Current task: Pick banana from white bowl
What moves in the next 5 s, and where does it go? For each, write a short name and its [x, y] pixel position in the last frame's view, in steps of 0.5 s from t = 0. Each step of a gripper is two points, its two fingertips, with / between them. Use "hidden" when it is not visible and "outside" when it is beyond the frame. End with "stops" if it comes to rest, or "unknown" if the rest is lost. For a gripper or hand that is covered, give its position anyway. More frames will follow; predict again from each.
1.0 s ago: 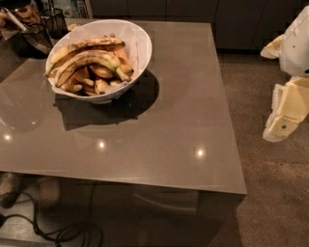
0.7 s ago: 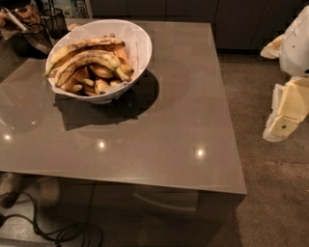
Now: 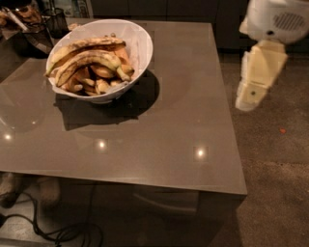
robot gripper: [243, 107]/[241, 30] [215, 87]/[218, 17] [197, 78]/[203, 11] [168, 79]/[174, 14] [148, 80]/[153, 15] [133, 78]/[140, 16] [103, 79]/[113, 19] [93, 77]/[107, 23] [91, 73]/[109, 29] [92, 71]/[109, 36] [91, 73]/[107, 42]

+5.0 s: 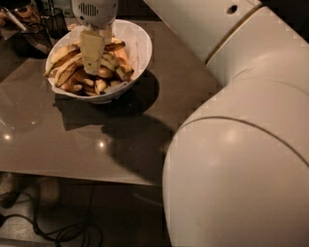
curved brown-spotted banana: [89, 62] [89, 62] [89, 62] [89, 62] [89, 62] [89, 62] [89, 62] [90, 61] [89, 60] [95, 71] [101, 83]
robot gripper: [91, 73]/[107, 42] [92, 74]/[106, 46] [92, 74]/[106, 48] [92, 73]/[104, 49] [92, 72]/[102, 51] [92, 71]/[101, 52] [92, 69]/[100, 54] [93, 67]/[101, 52] [93, 66]/[100, 51] [99, 77]/[107, 61] [106, 88]/[113, 71]

